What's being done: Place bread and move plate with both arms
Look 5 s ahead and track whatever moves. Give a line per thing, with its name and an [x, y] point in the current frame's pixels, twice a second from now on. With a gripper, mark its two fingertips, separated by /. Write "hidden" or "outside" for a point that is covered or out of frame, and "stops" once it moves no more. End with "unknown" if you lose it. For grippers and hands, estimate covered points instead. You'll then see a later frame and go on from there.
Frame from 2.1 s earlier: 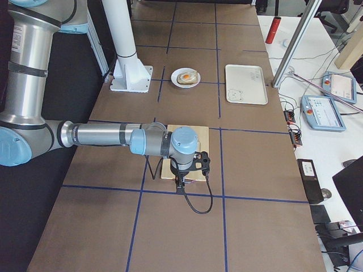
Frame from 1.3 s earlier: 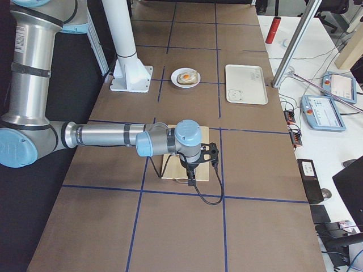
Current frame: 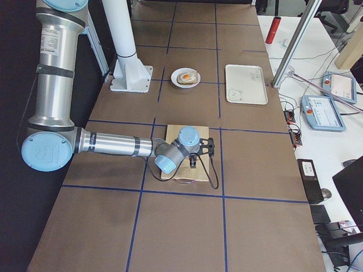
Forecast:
robot's right gripper: [194, 150]/[194, 164] [195, 149]/[196, 162] [194, 150]/[195, 162] [193, 151]/[194, 162] [193, 151]/[194, 160] [193, 152]/[193, 158] [192, 152]/[193, 157] [192, 153]/[192, 155] [192, 148]/[192, 149] [196, 129]/[196, 129] [205, 99]/[205, 100]

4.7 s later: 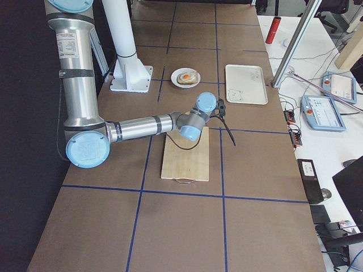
robot's left gripper: outside outside outside outside outside outside outside outside outside [205, 3]/[203, 5] [202, 18]/[202, 19]
robot's right gripper: [202, 116]/[202, 116] [204, 84]/[204, 85] [196, 73]/[196, 73] [191, 75]/[191, 75] [189, 78]/[189, 79] [190, 78]/[190, 81] [202, 80]/[201, 91] [217, 103]/[219, 115] [211, 147]/[218, 163] [194, 173]/[199, 192] [186, 173]/[190, 193]

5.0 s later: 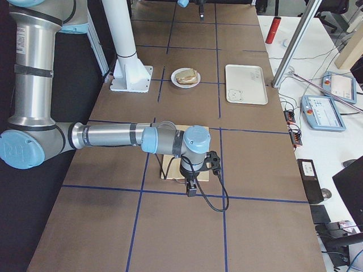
plain bread slice: [186, 74] [186, 74] [186, 74] [186, 74] [186, 74] [186, 74] [186, 74] [186, 74] [190, 74] [210, 73] [229, 71]
white round plate: [186, 78] [186, 78] [186, 78] [186, 78] [186, 78] [186, 78] [186, 78] [186, 78] [190, 78] [210, 76] [229, 75]
bread slice with fried egg: [187, 78] [187, 78] [187, 78] [187, 78] [187, 78] [187, 78] [187, 78] [187, 78] [191, 78] [211, 77] [231, 76]
robot's left gripper: [201, 19]/[201, 19] [197, 40]/[198, 39] [186, 59]/[188, 56] [182, 68]/[184, 66] [182, 71]/[184, 69] [183, 72]/[184, 72] [182, 74]/[183, 73] [182, 74]/[182, 74] [182, 70]/[182, 70] [191, 66]/[191, 65] [218, 68]/[218, 68]

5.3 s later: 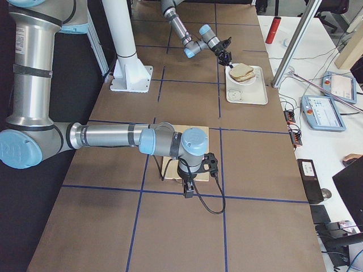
plain bread slice: [241, 70] [243, 72] [244, 74] stops
robot's left gripper: [231, 71]/[232, 71] [237, 74]/[238, 73] [235, 75]/[239, 72] [230, 66]/[237, 62] [231, 41]/[236, 39] [229, 20]/[231, 20] [228, 7]/[227, 11] outside/[214, 2] outside outside outside

